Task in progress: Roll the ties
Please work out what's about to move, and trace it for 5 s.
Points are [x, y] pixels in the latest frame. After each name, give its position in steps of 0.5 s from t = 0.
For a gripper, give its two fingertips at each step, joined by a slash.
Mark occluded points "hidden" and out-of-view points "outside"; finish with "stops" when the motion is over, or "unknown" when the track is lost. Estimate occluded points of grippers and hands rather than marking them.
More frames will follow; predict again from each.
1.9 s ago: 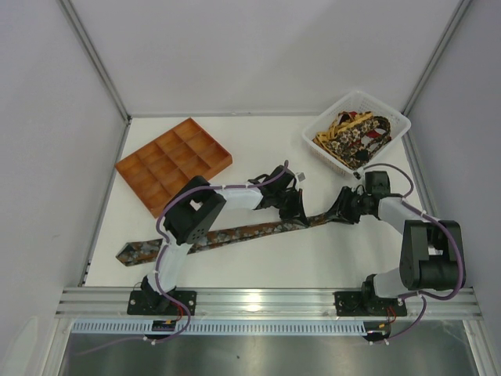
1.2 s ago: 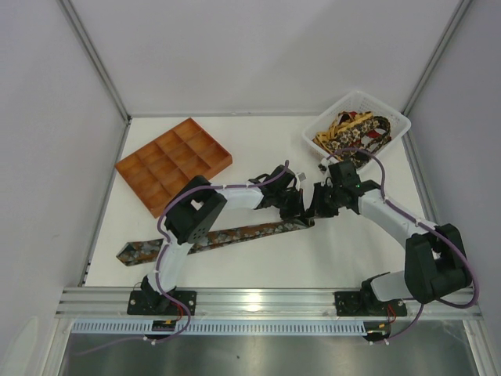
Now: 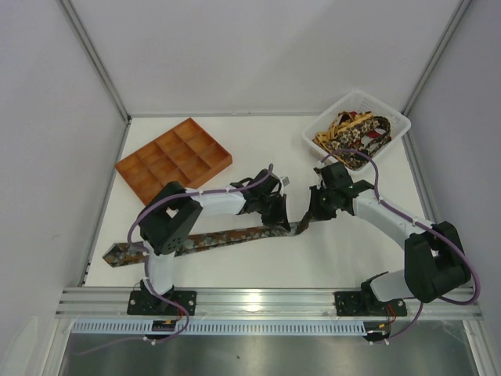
robot's left gripper: [289, 230]/[289, 230] [275, 235]/[275, 235] [276, 217]/[286, 221] [302, 220]/[308, 231] [299, 224]/[303, 234] [297, 225]/[299, 229] [298, 226]/[300, 230] [299, 225]/[301, 230] [297, 224]/[301, 231] [295, 217]/[300, 222] [298, 205]/[299, 206]
robot's right gripper: [307, 219]/[307, 219] [312, 220]/[312, 220] [306, 216]/[325, 219] [326, 209]/[344, 219] [321, 213]/[337, 222] [313, 219]/[326, 225] [311, 220]/[320, 224] [304, 221]/[314, 226] [307, 227]/[310, 228] [308, 228]/[311, 229] [311, 220]/[327, 225]

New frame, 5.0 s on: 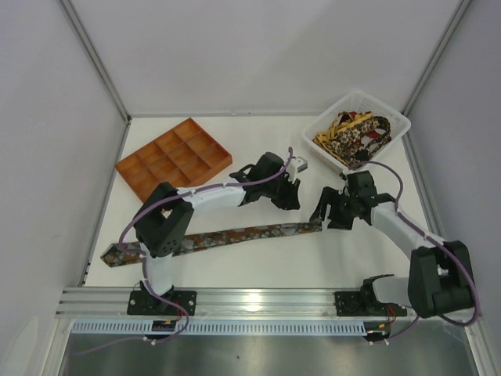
robot's left gripper: [298, 206]/[300, 208] [294, 212]/[294, 212] [291, 217]/[291, 217] [286, 207]/[287, 207] [294, 219]/[294, 219] [296, 221]/[296, 221] [294, 225]/[294, 225] stops
robot's right gripper: [310, 219]/[327, 226] [306, 248]/[306, 248] [295, 230]/[295, 230] [304, 224]/[304, 224] [319, 206]/[335, 216] [311, 212]/[323, 220] [309, 212]/[320, 219] [304, 217]/[314, 221] [296, 217]/[305, 219] [298, 218]/[300, 218] [296, 221]/[301, 221]

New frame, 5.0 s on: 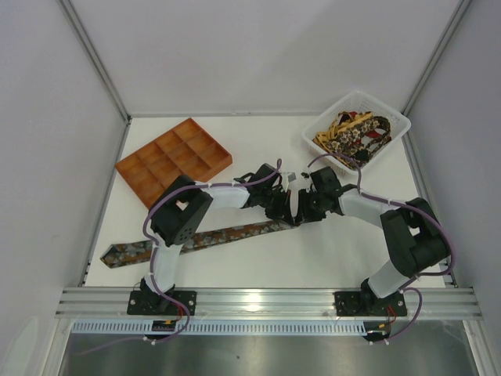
robot's left gripper: [293, 225]/[293, 225] [291, 224]/[291, 224] [278, 225]/[278, 225] stops
robot's right gripper: [296, 221]/[300, 221] [299, 221]/[299, 221] [298, 220]/[298, 220] [295, 220]/[305, 218] [293, 219]/[303, 216] [291, 217]/[301, 215] [287, 216]/[298, 214] [282, 219]/[296, 217] [281, 220]/[293, 220] [284, 221]/[291, 223] [287, 224]/[289, 225]

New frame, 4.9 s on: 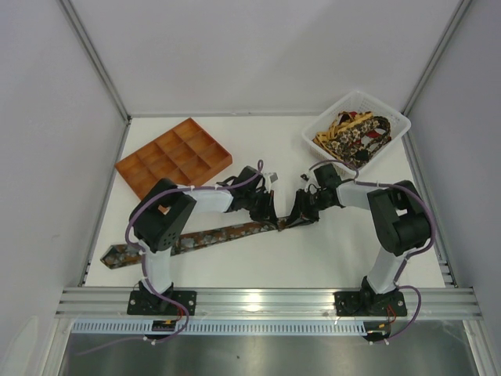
robot's left gripper: [278, 224]/[278, 224] [272, 215]/[272, 215] [278, 223]/[278, 223] [275, 220]/[275, 220] [276, 220]/[276, 220] [279, 213]/[279, 213] stops
robot's right gripper: [287, 224]/[289, 225] [286, 222]/[287, 223] [284, 220]/[285, 220] [284, 213]/[285, 213] [282, 210]/[282, 210] [282, 210]/[282, 210] [284, 210]/[284, 210] [285, 211]/[285, 211] [287, 203]/[298, 207] [286, 207]/[294, 211] [283, 212]/[288, 214]

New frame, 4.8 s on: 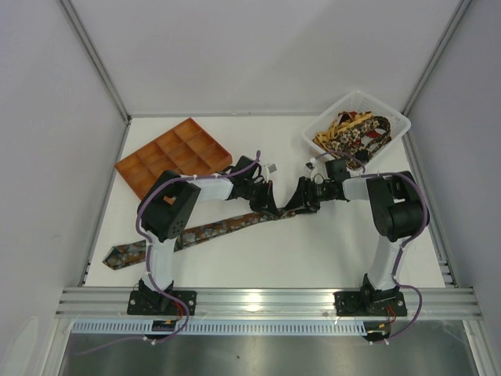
brown floral tie: [196, 234] [196, 234] [196, 234] [196, 234] [198, 234] [198, 234] [198, 234] [198, 234] [198, 234] [206, 239] [214, 246]
robot's left gripper: [278, 216]/[278, 216] [278, 216]/[278, 216] [277, 216]/[277, 216] [275, 217]/[275, 217] [272, 214]/[272, 214] [276, 210]/[276, 210] [277, 214]/[277, 214] [278, 214]/[278, 214] [274, 214]/[274, 214] [271, 221]/[271, 221] [277, 231]/[278, 231]
robot's right gripper: [285, 210]/[291, 213] [280, 213]/[285, 216] [282, 215]/[283, 215] [282, 216]/[283, 216] [285, 217]/[286, 217] [285, 217]/[286, 218] [285, 217]/[286, 218] [279, 216]/[283, 218] [284, 219]/[284, 219] [296, 226]/[297, 226] [298, 223]/[299, 223]

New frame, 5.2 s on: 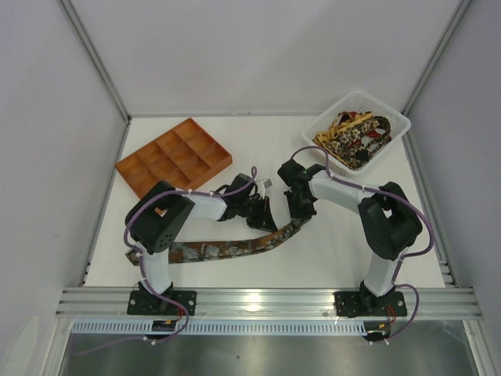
brown floral tie: [216, 250] [217, 247] [216, 246] [216, 246] [216, 246] [216, 245] [216, 245] [216, 245] [213, 245] [207, 246] [207, 246]
robot's left gripper: [276, 230]/[277, 230] [282, 218]/[282, 218] [286, 239]/[286, 239] [282, 245]/[282, 245] [298, 234]/[298, 234] [299, 235]/[299, 235] [298, 234]/[298, 234] [298, 234]/[298, 234] [293, 231]/[293, 231] [279, 236]/[279, 236] [279, 234]/[279, 234]
robot's right gripper: [299, 225]/[300, 225] [306, 232]/[307, 232] [305, 236]/[306, 236] [304, 236]/[305, 236] [303, 233]/[304, 233] [301, 233]/[304, 233] [299, 231]/[308, 232] [304, 229]/[307, 229] [303, 228]/[303, 228] [296, 229]/[296, 229] [286, 230]/[293, 229]

